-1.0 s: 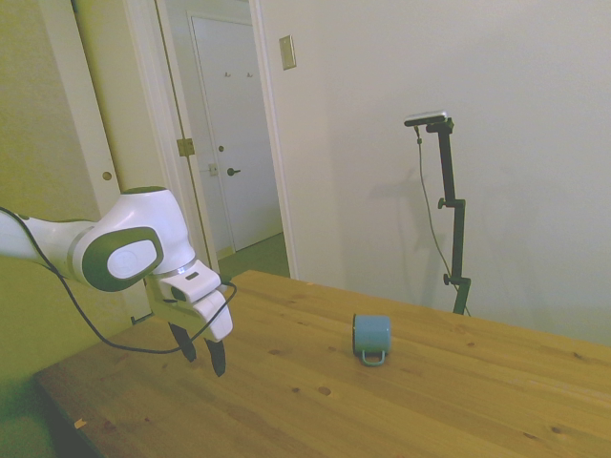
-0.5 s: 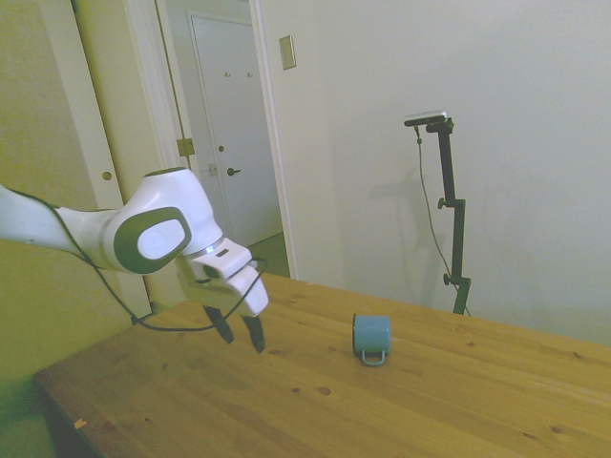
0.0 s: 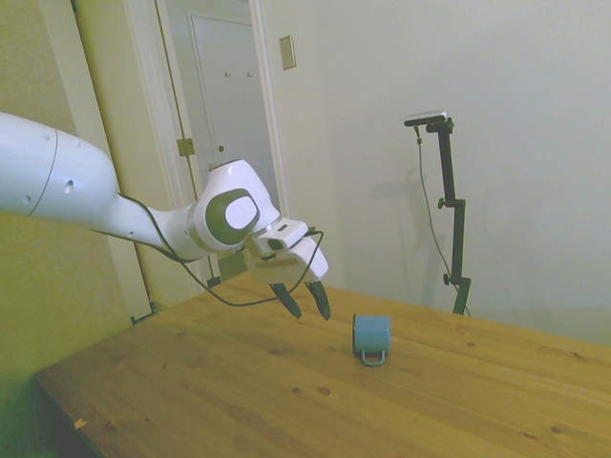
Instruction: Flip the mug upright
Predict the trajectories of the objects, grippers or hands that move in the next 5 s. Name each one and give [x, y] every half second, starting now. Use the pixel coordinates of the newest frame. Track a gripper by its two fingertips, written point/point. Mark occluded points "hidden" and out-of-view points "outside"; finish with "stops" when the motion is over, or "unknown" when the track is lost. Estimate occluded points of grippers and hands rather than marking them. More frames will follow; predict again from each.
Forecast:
blue enamel mug: [371, 337] [371, 337] [373, 337] [377, 337] [378, 337] [378, 337] [384, 337] [390, 337] [359, 302] [328, 303] [318, 315]
gripper: [325, 318]/[299, 316] [350, 312]/[326, 320] [374, 316]/[356, 329] [385, 310]/[373, 326] [391, 313]/[379, 329] [393, 317]/[383, 330] [391, 322]/[386, 330] [391, 324]/[390, 326] [372, 294]/[372, 294] [345, 301]/[345, 301] [333, 315]/[333, 315]

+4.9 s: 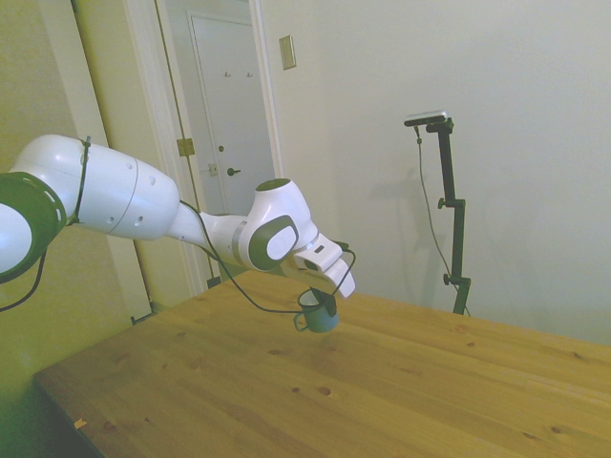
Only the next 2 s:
blue enamel mug: [318, 312] [320, 325] stops
gripper: [334, 312]/[334, 312] [334, 325]/[334, 325] [334, 328]/[334, 328] [334, 327]/[333, 326] [327, 298]/[313, 291]

